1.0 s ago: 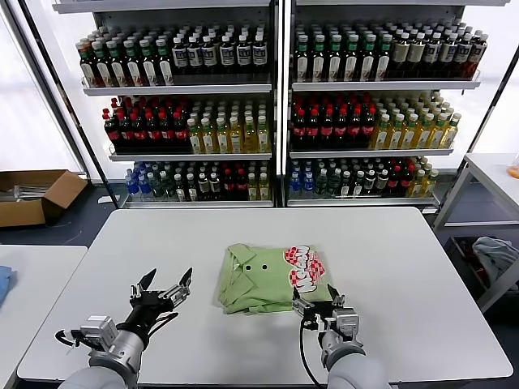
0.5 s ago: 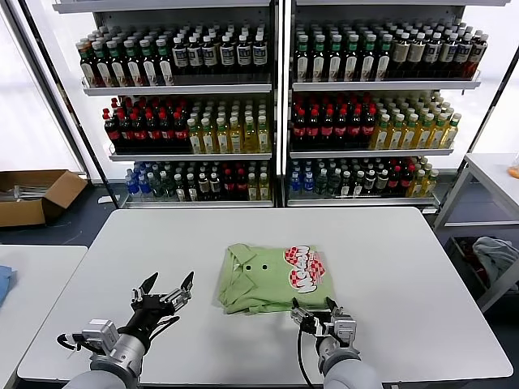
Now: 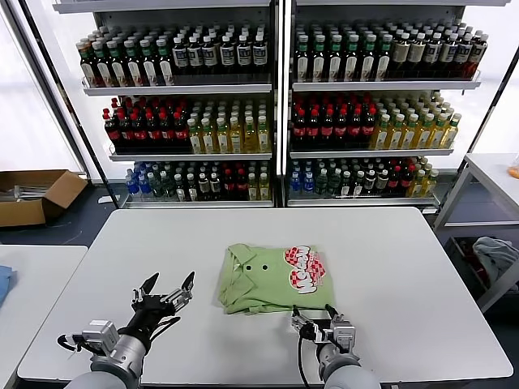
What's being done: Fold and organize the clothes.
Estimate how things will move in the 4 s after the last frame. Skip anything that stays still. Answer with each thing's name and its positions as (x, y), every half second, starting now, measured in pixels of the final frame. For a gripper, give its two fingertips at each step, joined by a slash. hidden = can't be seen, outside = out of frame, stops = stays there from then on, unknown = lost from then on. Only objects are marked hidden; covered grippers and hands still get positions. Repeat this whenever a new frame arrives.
robot's left gripper: (160, 275)/(194, 274) (159, 277)/(193, 276) (158, 278)/(192, 276) (159, 278)/(192, 276) (163, 274)/(197, 272) (156, 270)/(192, 268) (150, 267)/(186, 265) (146, 265)/(183, 263) (145, 264)/(182, 261)
robot's right gripper: (326, 307)/(294, 307) (322, 288)/(289, 290) (296, 294)/(265, 300) (293, 297)/(262, 304) (328, 267)/(294, 270) (376, 261)/(340, 259) (389, 260)/(353, 257) stops

